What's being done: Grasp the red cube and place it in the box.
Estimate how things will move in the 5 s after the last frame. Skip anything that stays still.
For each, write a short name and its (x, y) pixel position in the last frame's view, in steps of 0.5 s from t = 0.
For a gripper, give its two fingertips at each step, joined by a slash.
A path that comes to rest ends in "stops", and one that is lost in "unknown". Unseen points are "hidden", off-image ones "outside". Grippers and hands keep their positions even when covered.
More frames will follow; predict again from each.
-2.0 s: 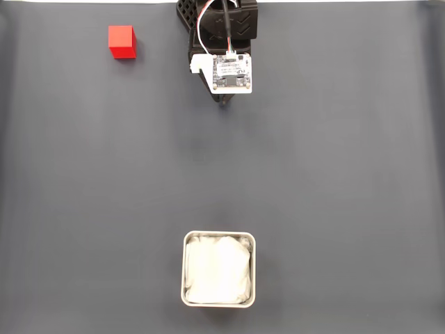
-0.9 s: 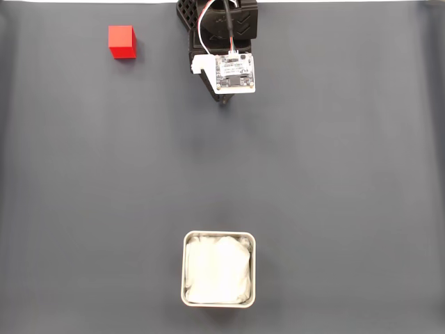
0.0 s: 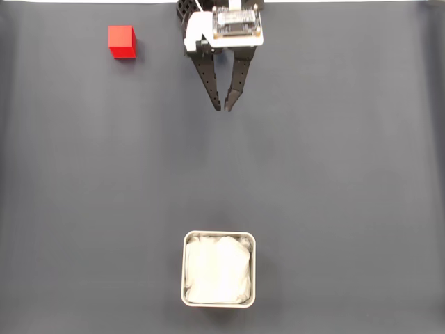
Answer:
robot gripper: (219, 111)/(227, 111) (220, 106)/(230, 107) (206, 103)/(215, 105) (185, 104)/(194, 107) (163, 97)/(171, 103) (146, 87)/(153, 93) (132, 76)/(137, 83) (124, 61)/(128, 68) (118, 45)/(122, 52) (116, 28)/(120, 35) (114, 15)/(117, 22)

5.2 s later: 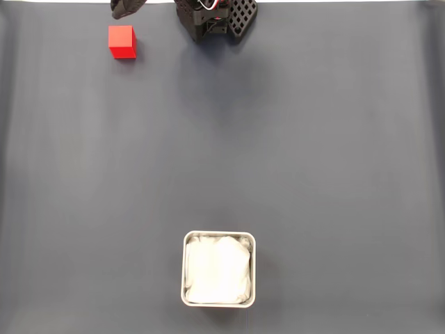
robot gripper: (113, 11)/(115, 18) (114, 6)/(116, 14) (115, 2)/(116, 10) (114, 0)/(115, 6) (116, 0)/(116, 6) (119, 0)/(117, 18) (121, 3)/(116, 32) (124, 12)/(115, 45) (126, 18)/(118, 50) (129, 24)/(121, 55) (129, 27)/(120, 60)

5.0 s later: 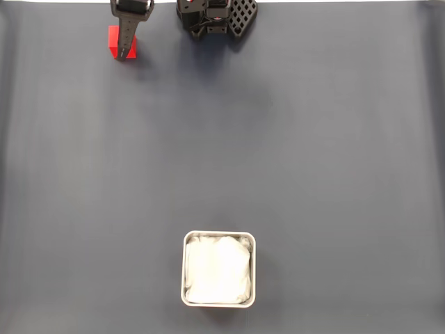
red cube: (122, 42) (122, 42) (122, 42) (122, 41) (122, 38) (122, 35) (119, 34) (115, 32) (97, 36) (82, 60) (84, 97)
robot gripper: (129, 27)/(120, 60) (128, 30)/(120, 64) (129, 33)/(121, 67) (129, 34)/(122, 65) (129, 34)/(122, 58) (128, 33)/(122, 51) (124, 31)/(118, 50) (121, 29)/(114, 48) (101, 31)/(96, 54) (82, 54)/(85, 78) (79, 90)/(92, 115)

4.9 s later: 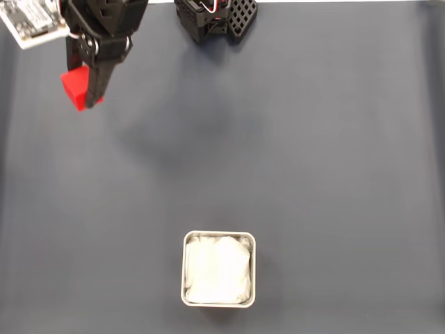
red cube: (81, 88) (94, 132) (106, 176) (122, 214) (155, 227) (185, 239) (204, 248) (213, 254) (216, 256) stops
robot gripper: (77, 81)/(89, 106) (86, 127)/(106, 149) (94, 174)/(124, 192) (107, 214)/(144, 228) (138, 228)/(176, 238) (167, 241)/(206, 248) (186, 251)/(225, 258) (195, 257)/(234, 263) (197, 259)/(236, 264) (197, 259)/(236, 264) (198, 259)/(242, 263)

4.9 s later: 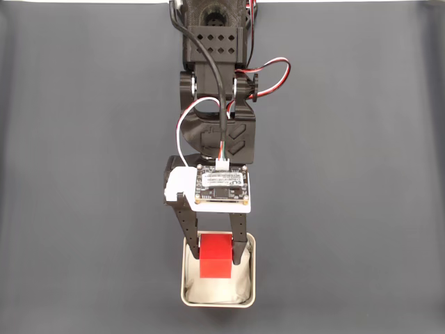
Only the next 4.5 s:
red cube: (216, 256) (224, 260) (209, 273) stops
robot gripper: (197, 259)/(236, 264) (200, 260)/(263, 259) (200, 262)/(302, 241) (200, 260)/(301, 240) (201, 258)/(300, 238) (212, 255)/(234, 257) (232, 189)/(243, 189) (224, 142)/(233, 142) (218, 114)/(225, 117) (217, 102)/(223, 104)

